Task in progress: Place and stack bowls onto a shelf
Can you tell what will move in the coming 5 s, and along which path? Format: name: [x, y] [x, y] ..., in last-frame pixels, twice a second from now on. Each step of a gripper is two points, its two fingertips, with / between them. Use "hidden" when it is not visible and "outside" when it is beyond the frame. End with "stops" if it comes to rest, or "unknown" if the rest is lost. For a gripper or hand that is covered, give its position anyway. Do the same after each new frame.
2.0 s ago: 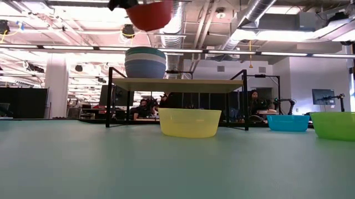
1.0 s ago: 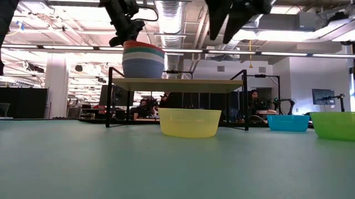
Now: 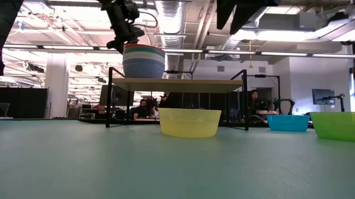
translucent yellow bowl: [190, 123] [190, 123] [190, 123] [190, 123] [190, 123] [190, 123] [190, 123] [191, 113] [193, 90] [195, 67] [197, 56]
robot's left gripper: [130, 61]/[134, 60] [129, 56]/[133, 55] [138, 43]/[141, 41] [136, 59]/[138, 58] [140, 39]/[142, 39] [143, 12]/[143, 9] [120, 32]/[120, 29] [120, 55]/[121, 51] [135, 78]/[138, 72] [137, 70]/[141, 62] [139, 60]/[144, 53]
robot's right gripper: [219, 33]/[232, 39] [216, 35]/[229, 40] [219, 33]/[231, 38] [219, 31]/[231, 36] [223, 25]/[235, 32] [234, 36]/[248, 44] [206, 87]/[222, 93] [206, 113]/[216, 117] [204, 128]/[208, 129] [202, 79]/[202, 80] [207, 70]/[208, 70]

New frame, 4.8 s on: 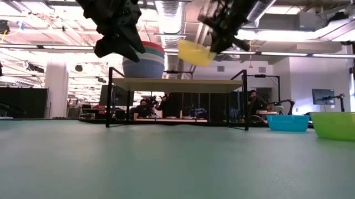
translucent yellow bowl: [196, 53] [197, 60] [197, 66] [197, 73] stops
translucent blue bowl: [288, 123] [288, 123] [288, 123] [288, 123] [287, 123] [281, 117] [261, 88] [226, 45] [202, 51] [201, 61] [200, 69]
robot's left gripper: [139, 60]/[143, 53] [138, 61]/[144, 54] [140, 60]/[145, 54] [157, 44]/[161, 38] [156, 44]/[160, 37] [151, 49]/[156, 42] [151, 49]/[156, 42] [151, 49]/[156, 43] [150, 47]/[155, 40] [147, 48]/[151, 41] [147, 49]/[151, 42]
robot's right gripper: [206, 61]/[206, 62] [207, 76]/[209, 77] [212, 44]/[221, 50] [283, 75]/[294, 76] [304, 116]/[315, 116] [296, 127]/[298, 127] [276, 85]/[276, 86] [234, 47]/[234, 47] [210, 58]/[212, 59] [206, 67]/[209, 68] [202, 54]/[211, 61]

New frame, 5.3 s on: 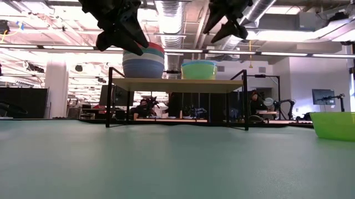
lime green bowl: [339, 126] [339, 126] [339, 126] [339, 126] [339, 126] [337, 126] [328, 118] [304, 99] [245, 61] [204, 56] [198, 68]
robot's left gripper: [143, 52]/[147, 46] [144, 54]/[148, 47] [144, 54]/[148, 47] [144, 53]/[147, 47] [143, 53]/[145, 47] [143, 54]/[145, 47] [156, 56]/[159, 50] [161, 58]/[164, 52] [157, 55]/[160, 49] [157, 55]/[161, 49] [147, 65]/[150, 60]
robot's right gripper: [202, 36]/[209, 45] [199, 68]/[206, 73] [226, 54]/[233, 59] [297, 58]/[300, 61] [345, 109]/[351, 106] [344, 127]/[348, 125] [343, 127]/[351, 122] [338, 124]/[338, 124] [245, 40]/[245, 40] [213, 53]/[214, 54] [210, 51]/[217, 55]

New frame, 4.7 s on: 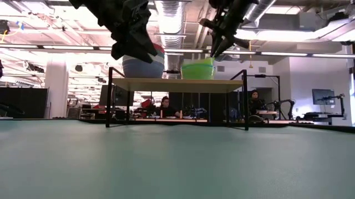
robot's left gripper: [152, 60]/[156, 54] [147, 65]/[150, 60] [169, 34]/[170, 27] [183, 43]/[184, 34] [214, 47]/[219, 37] [211, 59]/[217, 52] [209, 60]/[215, 54] [208, 67]/[214, 62] [209, 69]/[214, 63] [214, 36]/[218, 29] [211, 37]/[213, 26]
robot's right gripper: [209, 58]/[212, 60] [222, 42]/[231, 47] [254, 5]/[264, 14] outside outside/[354, 1] outside [329, 32]/[324, 39] [308, 55]/[309, 65] [319, 60]/[319, 68] [326, 67]/[327, 74] outside

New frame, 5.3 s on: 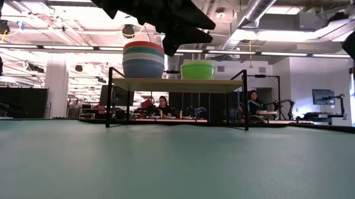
translucent pink bowl: hidden hidden hidden hidden hidden [308, 85] [241, 59] [215, 43] [202, 40] [200, 59] [200, 66]
robot's left gripper: [211, 37]/[213, 26] [215, 29]/[218, 18] [216, 26]/[218, 15] [215, 29]/[218, 18] [210, 25]/[212, 15] [210, 23]/[211, 11] [210, 25]/[212, 14] outside outside [154, 13]/[155, 7] [153, 14]/[154, 8]
robot's right gripper: outside outside outside outside outside [328, 106]/[328, 107] [244, 60]/[244, 61] [226, 51]/[227, 52] [214, 43]/[214, 43] [210, 68]/[210, 68] [210, 56]/[217, 60]

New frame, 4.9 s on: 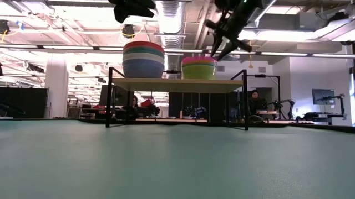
robot's left gripper: [153, 14]/[154, 8] [151, 8]/[152, 2] outside [133, 1]/[133, 1] [121, 9]/[121, 9] [115, 19]/[115, 19] [99, 28]/[99, 28] [84, 24]/[84, 24] [79, 33]/[79, 33] [79, 34]/[79, 34] [77, 45]/[77, 45]
robot's right gripper: [208, 60]/[214, 63] [202, 7]/[207, 16] outside outside outside [290, 1]/[289, 1] [305, 4]/[304, 5] [306, 8]/[306, 9] [305, 11]/[305, 11] [302, 30]/[302, 30] [304, 35]/[303, 35]

